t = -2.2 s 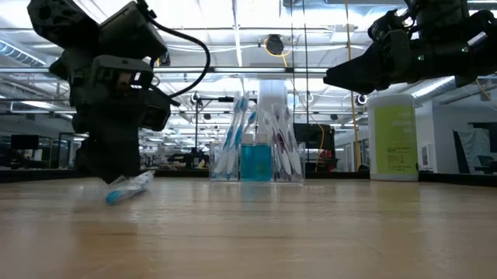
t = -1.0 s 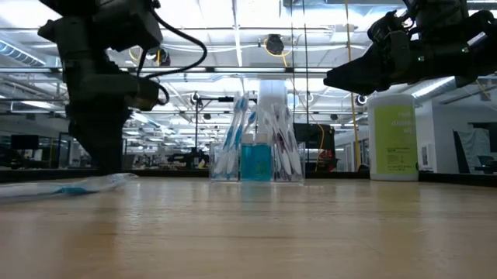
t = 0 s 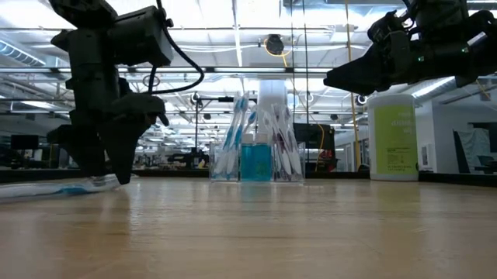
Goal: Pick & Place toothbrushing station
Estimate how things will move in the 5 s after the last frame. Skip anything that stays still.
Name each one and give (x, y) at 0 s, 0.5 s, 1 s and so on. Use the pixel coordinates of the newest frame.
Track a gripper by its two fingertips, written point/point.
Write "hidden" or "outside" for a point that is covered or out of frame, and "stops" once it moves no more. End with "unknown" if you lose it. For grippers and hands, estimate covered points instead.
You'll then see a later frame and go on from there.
wrapped blue and white toothbrush: (67, 188) (111, 156) (155, 123) (196, 96) (223, 91) (229, 102) (225, 112) (223, 123) (224, 130) (224, 134) (225, 135)
robot's left gripper: (98, 202)/(122, 198) (104, 202)/(113, 201) (172, 143)/(174, 141) (218, 32)/(221, 30) (239, 57)/(242, 56) (237, 70)/(239, 69) (229, 74)/(231, 72) (233, 88)/(236, 86) (235, 100)/(237, 99) (235, 101)/(237, 100) (235, 107)/(237, 106)

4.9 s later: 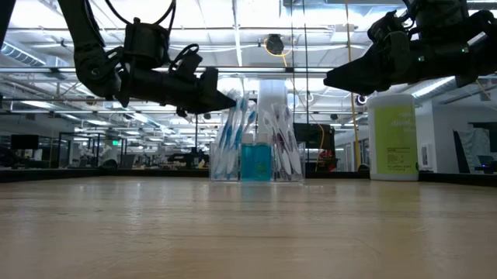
robot's left gripper: (235, 104)/(237, 103) (237, 109)/(239, 108) (236, 113)/(240, 111) (233, 103)/(244, 96) (205, 81)/(213, 70) (132, 54)/(131, 41) (113, 66)/(110, 50) (121, 92)/(119, 79) (128, 79)/(118, 64) stops
robot's right gripper: (328, 75)/(325, 81) (328, 75)/(325, 81) (328, 76)/(326, 82) (328, 76)/(326, 82) (328, 77)/(326, 82) (344, 46)/(340, 57) (385, 20)/(377, 34) (395, 23)/(386, 38) (389, 34)/(381, 48) (387, 61)/(378, 72) (392, 77)/(381, 86)

